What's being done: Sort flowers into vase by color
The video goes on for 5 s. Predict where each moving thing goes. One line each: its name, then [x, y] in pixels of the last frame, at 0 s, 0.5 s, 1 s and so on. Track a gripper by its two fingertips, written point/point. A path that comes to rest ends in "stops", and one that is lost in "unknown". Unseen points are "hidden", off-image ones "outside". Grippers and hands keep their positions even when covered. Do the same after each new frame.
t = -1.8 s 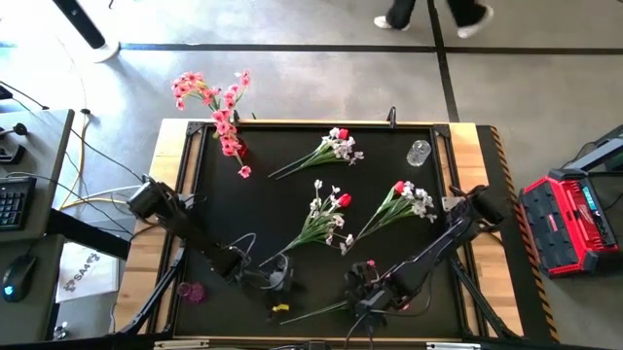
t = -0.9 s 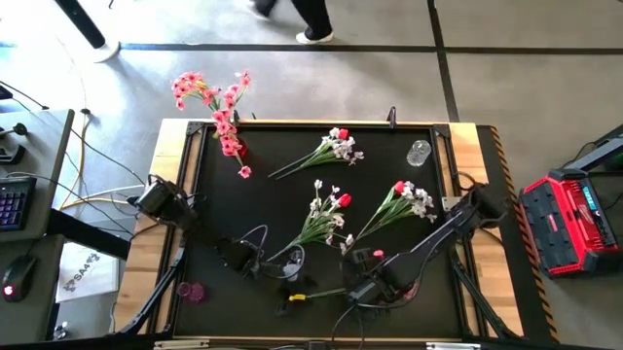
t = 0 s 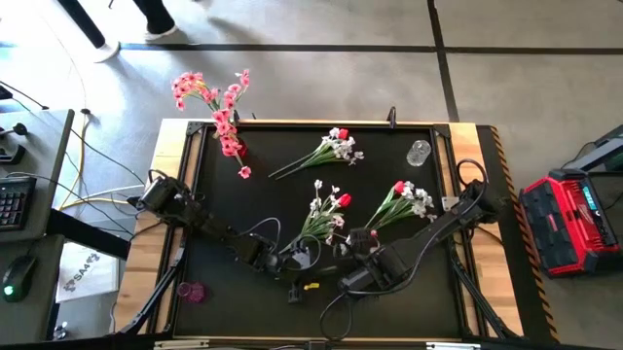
pink flower bunch: [358, 264] [344, 211] [342, 203] [344, 201] [342, 196] [341, 193] [344, 198] [344, 199] [338, 201] [328, 207] [320, 211]
left gripper: [303, 281]/[305, 276] [304, 238]/[303, 234] [307, 229]/[306, 225] [309, 224]/[308, 220] [309, 220]/[308, 216] [309, 218]/[308, 214] [310, 224]/[309, 220] [311, 227]/[310, 224] [312, 230]/[311, 226] [314, 232]/[314, 228] [315, 235]/[315, 228]
right gripper: [329, 275]/[322, 264] [345, 249]/[360, 235] [345, 243]/[362, 226] [328, 251]/[342, 230] [345, 244]/[354, 220] [355, 241]/[364, 219] [354, 241]/[358, 222] [331, 233]/[335, 214] [315, 231]/[319, 213] [310, 233]/[313, 216] [307, 234]/[309, 222]

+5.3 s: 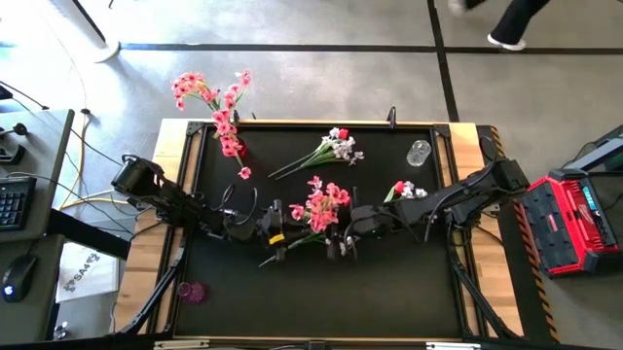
pink flower bunch: [318, 213] [318, 205] [247, 168] [231, 157] [190, 107] [192, 96] [194, 91] [197, 95] [202, 99] [204, 106] [198, 110]
left gripper: [314, 237]/[314, 225] [312, 232]/[312, 228] [249, 201]/[246, 198] [233, 186]/[229, 183] [209, 140]/[205, 138] [209, 122]/[205, 120] [210, 112]/[206, 110] [213, 116]/[209, 114] [218, 121]/[214, 119] [227, 127]/[223, 124] [231, 131]/[226, 127]
right gripper: [307, 233]/[308, 227] [305, 240]/[307, 220] [313, 229]/[320, 213] [328, 233]/[338, 213] [332, 232]/[342, 213] stops

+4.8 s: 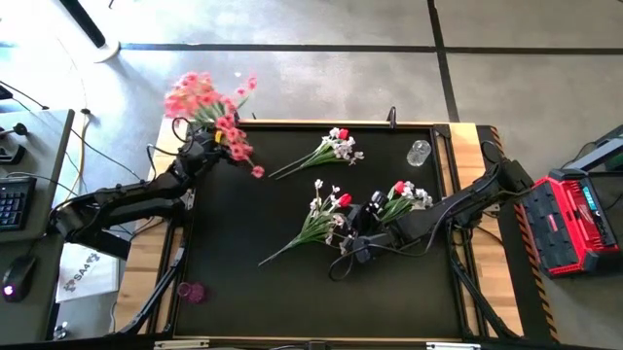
left gripper: [232, 130]/[228, 127] [229, 131]/[224, 127] [234, 144]/[218, 124] [240, 157]/[220, 126] [239, 163]/[220, 134] [234, 183]/[224, 155] [231, 210]/[233, 182] [237, 245]/[248, 216] [244, 257]/[258, 230] [251, 270]/[267, 243] [258, 274]/[273, 252]
right gripper: [333, 231]/[345, 210] [334, 235]/[346, 214] [336, 239]/[348, 217] [343, 247]/[355, 225] [350, 247]/[362, 225] [357, 242]/[370, 223] [371, 270]/[382, 245] [375, 282]/[382, 257] [370, 275]/[377, 255] [364, 268]/[372, 253] [361, 263]/[369, 252]

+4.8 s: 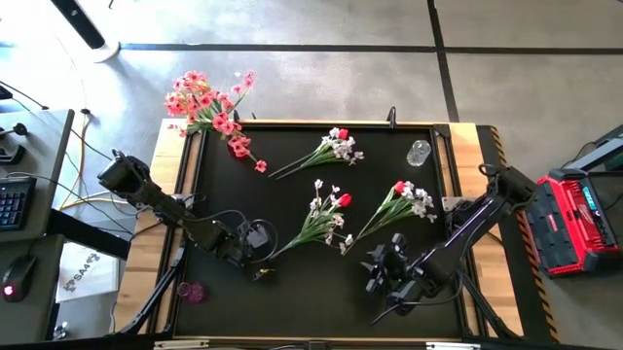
white flower bunch: [315, 225] [315, 225] [315, 225] [317, 226] [327, 230] [338, 208] [341, 218] [340, 197] [347, 165] stops
left gripper: [255, 277]/[273, 252] [262, 270]/[274, 252] [268, 264]/[275, 253] [274, 258]/[276, 253] [278, 250]/[280, 246] [309, 231]/[308, 227] [318, 231]/[318, 227] [319, 215]/[318, 211] [329, 186]/[328, 182] [335, 189]/[334, 185] [335, 183]/[334, 179]
right gripper: [361, 263]/[369, 252] [360, 263]/[368, 251] [360, 262]/[368, 251] [359, 262]/[367, 251] [358, 261]/[366, 250] [349, 259]/[360, 246] [352, 268]/[365, 239] [351, 253]/[367, 220] [363, 205]/[377, 189] [367, 202]/[369, 181] [346, 192]/[349, 172]

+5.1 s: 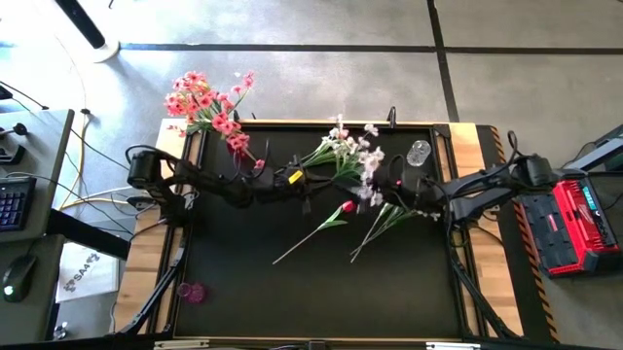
white flower bunch: [351, 163] [363, 156] [394, 139] [425, 109] [438, 99] [434, 102] [426, 109] [411, 115] [398, 134] [404, 145] [416, 175]
left gripper: [335, 182]/[334, 178] [335, 181]/[333, 172] [327, 187]/[318, 165] [319, 184]/[311, 163] [314, 183]/[306, 162] [310, 180]/[302, 160] [306, 176]/[297, 158] [302, 175]/[294, 160] [297, 172]/[293, 164] stops
right gripper: [342, 190]/[345, 170] [348, 173]/[348, 168] [380, 153]/[381, 150] [403, 143]/[404, 139] [413, 133]/[414, 129] [412, 137]/[413, 133] [408, 144]/[409, 140] [411, 143]/[411, 139] [418, 147]/[416, 141] [421, 150]/[420, 132] [427, 151]/[427, 119]

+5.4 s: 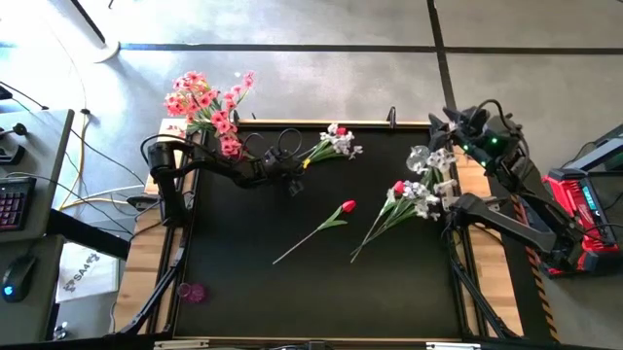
white flower bunch: [326, 150] [337, 144] [348, 125] [345, 112] [340, 108] [350, 116] [368, 114] [412, 100] [457, 95] [452, 101] [451, 103]
left gripper: [296, 169]/[294, 165] [308, 163]/[306, 159] [324, 153]/[322, 149] [327, 147]/[325, 143] [327, 145]/[325, 141] [332, 148]/[330, 145] [334, 157]/[330, 145] [335, 160]/[330, 150] [335, 158]/[331, 151] stops
right gripper: [429, 151]/[429, 114] [430, 158]/[426, 113] [426, 155]/[422, 130] [390, 148]/[388, 130] [357, 143]/[357, 127] [340, 142]/[342, 130] [344, 140]/[344, 136] [389, 138]/[388, 134] [422, 133]/[421, 129] stops

